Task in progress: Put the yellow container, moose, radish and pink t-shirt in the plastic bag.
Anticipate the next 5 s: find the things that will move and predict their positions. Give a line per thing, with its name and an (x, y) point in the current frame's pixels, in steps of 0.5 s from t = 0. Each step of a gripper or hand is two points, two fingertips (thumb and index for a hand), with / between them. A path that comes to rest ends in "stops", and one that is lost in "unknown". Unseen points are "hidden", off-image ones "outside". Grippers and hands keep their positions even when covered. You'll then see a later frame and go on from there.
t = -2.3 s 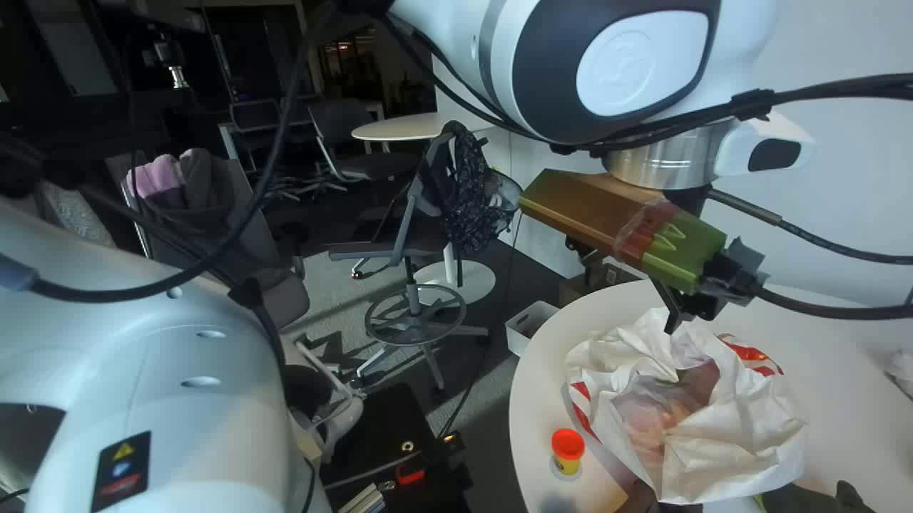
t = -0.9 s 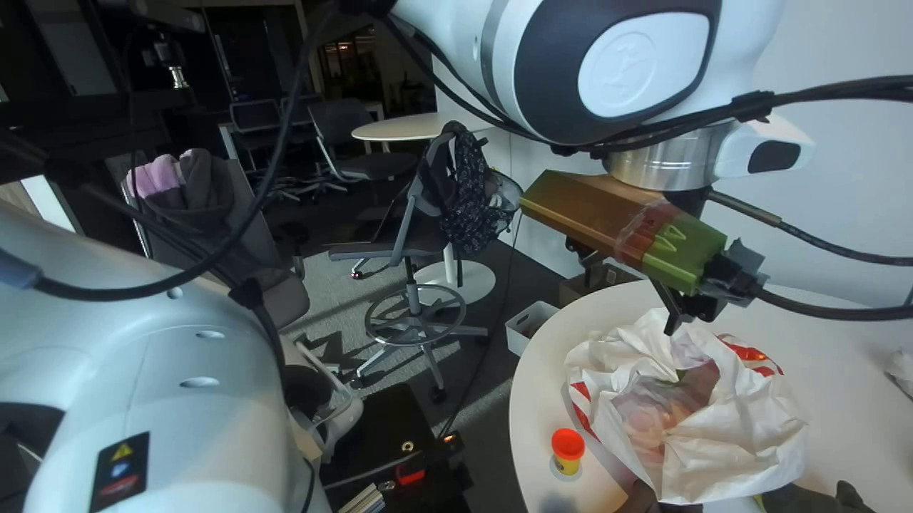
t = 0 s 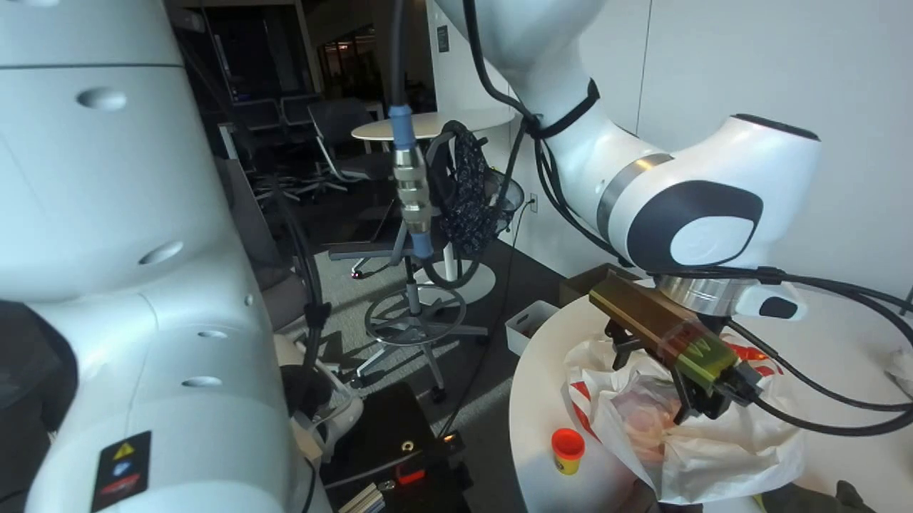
brown plush moose: (659, 506) (659, 506) hidden hidden hidden (660, 476) (658, 370) (660, 373) (667, 389) (675, 399) (685, 410)
human hand: outside outside outside outside outside outside outside (76, 286)/(88, 295) (86, 291)/(103, 302) (91, 304)/(109, 316) (68, 313)/(86, 326)
gripper: (677, 415)/(619, 368) (695, 498)/(639, 438) outside/(615, 486) outside outside (668, 509)/(661, 504) (681, 352)/(681, 352) (662, 385)/(658, 384) (671, 395)/(669, 394) (677, 405)/(676, 405) (691, 410)/(690, 409)

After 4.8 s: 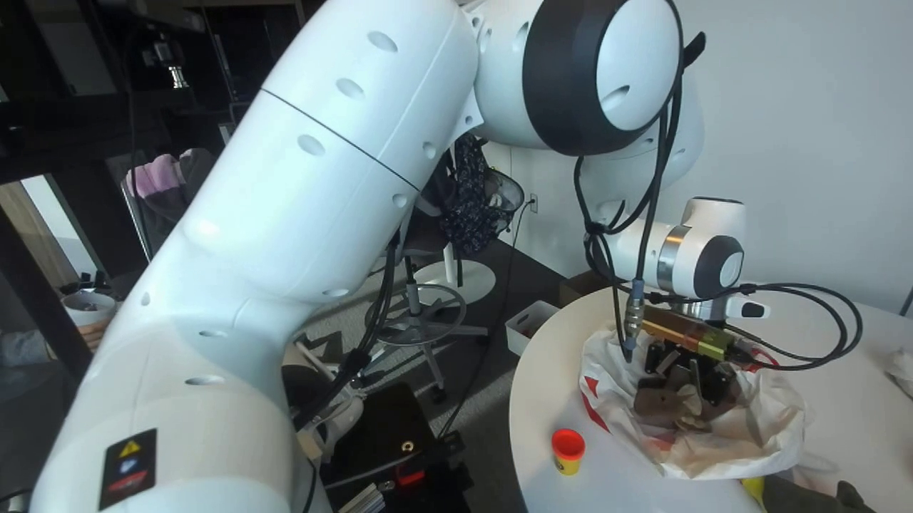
brown plush moose: (679, 405) (695, 417) (710, 406) stops
white and red plastic bag: (692, 400) (704, 399) (718, 392) stops
human hand: (91, 313)/(110, 325) (32, 312)/(51, 328) outside outside outside outside outside outside outside outside outside
gripper: (683, 405)/(681, 404) (710, 423)/(693, 414) (778, 376)/(727, 354) (736, 345)/(678, 317) (626, 389)/(582, 356) (570, 463)/(537, 425) (570, 480)/(543, 436) (597, 485)/(569, 442) (594, 458)/(582, 441) (591, 448)/(575, 423) (580, 456)/(555, 418)

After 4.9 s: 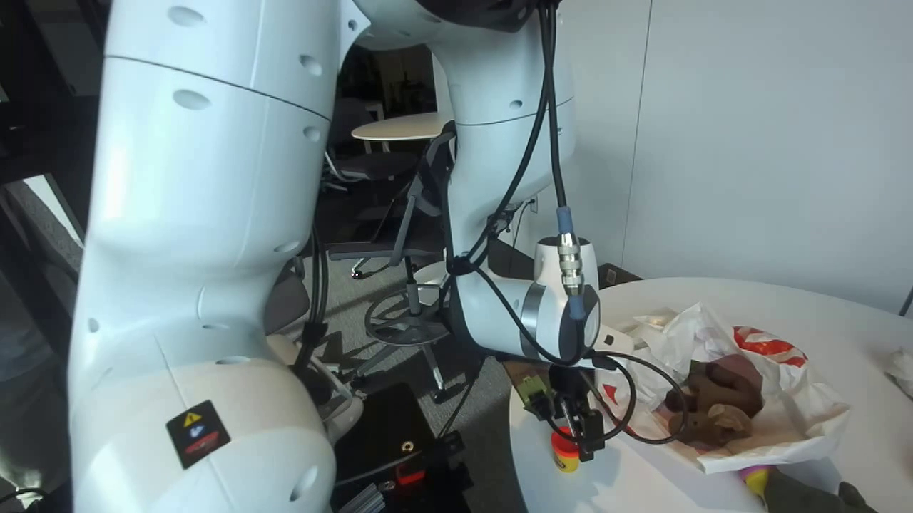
yellow container with orange lid: (568, 452) (566, 450) (586, 431) (627, 405) (667, 403) (675, 405) stops
human hand: outside outside outside (4, 283)/(17, 297) (4, 286)/(17, 300) outside outside outside outside (14, 308)/(36, 328) (7, 339)/(31, 352)
gripper: (584, 454)/(559, 416) (580, 461)/(559, 429) (591, 447)/(575, 427) (659, 401)/(636, 386) (697, 406)/(672, 392) (727, 404)/(682, 379) (751, 446)/(712, 406) outside/(789, 487) outside/(796, 495) outside outside

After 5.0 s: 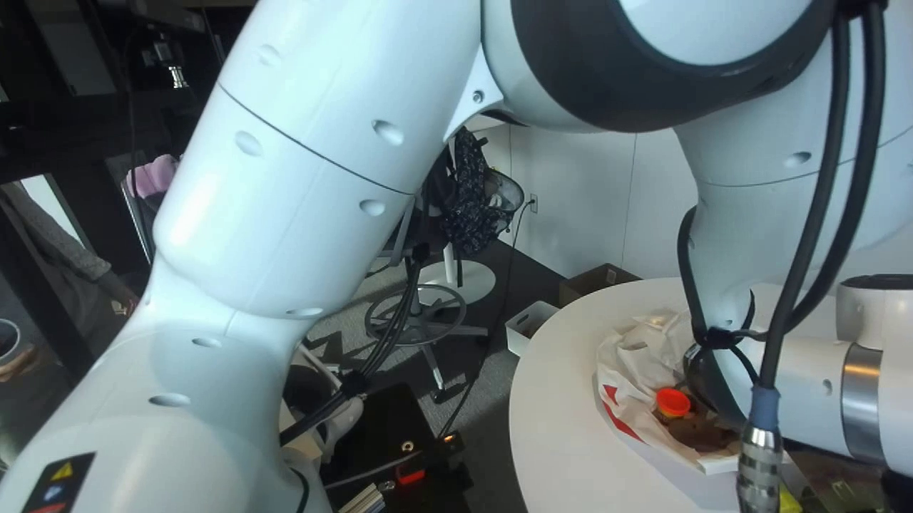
plush radish with green leaves: hidden hidden hidden hidden (893, 471) (856, 371) (769, 298) (743, 315) (716, 333) (699, 349) (693, 366)
pink t-shirt: hidden hidden hidden hidden (843, 500) (840, 451) (782, 388) (757, 396) (731, 405) (717, 412) (716, 419)
human hand: (7, 339)/(31, 352) (4, 336)/(25, 348) outside outside outside outside outside outside outside (39, 206)/(57, 224) (78, 213)/(95, 233)
gripper: outside outside outside outside outside (911, 360)/(898, 352) (766, 285)/(758, 281) (714, 253)/(707, 250) (696, 312)/(689, 308) (748, 373)/(740, 368) (716, 383)/(709, 379)

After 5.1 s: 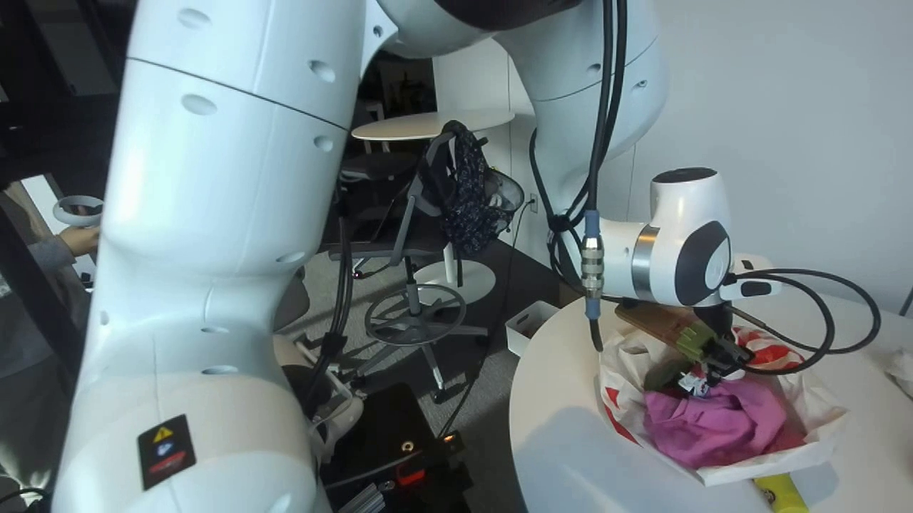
human hand: (83, 214)/(100, 234) (113, 211)/(134, 225) (99, 210)/(125, 224) (49, 193)/(81, 204) (41, 220)/(70, 236) (66, 252)/(92, 271) (113, 283)/(131, 301) (133, 296)/(143, 312) outside outside (128, 308)/(140, 321)
gripper: (712, 381)/(705, 378) (714, 384)/(707, 380) (713, 383)/(706, 379) (738, 381)/(703, 363) (804, 391)/(746, 356) outside/(861, 384) outside outside outside outside outside

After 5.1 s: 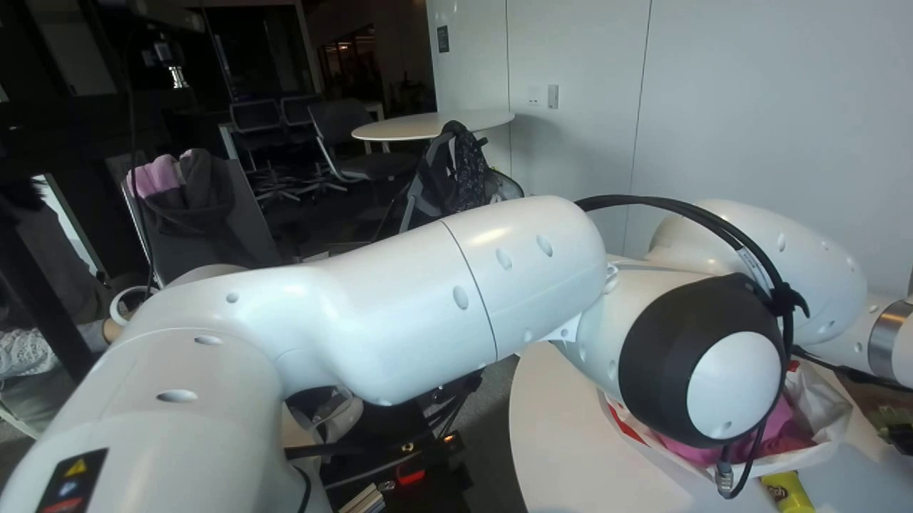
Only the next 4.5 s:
human hand: (128, 308)/(140, 321) (140, 294)/(146, 311) outside outside outside outside outside outside outside (104, 313)/(124, 331)

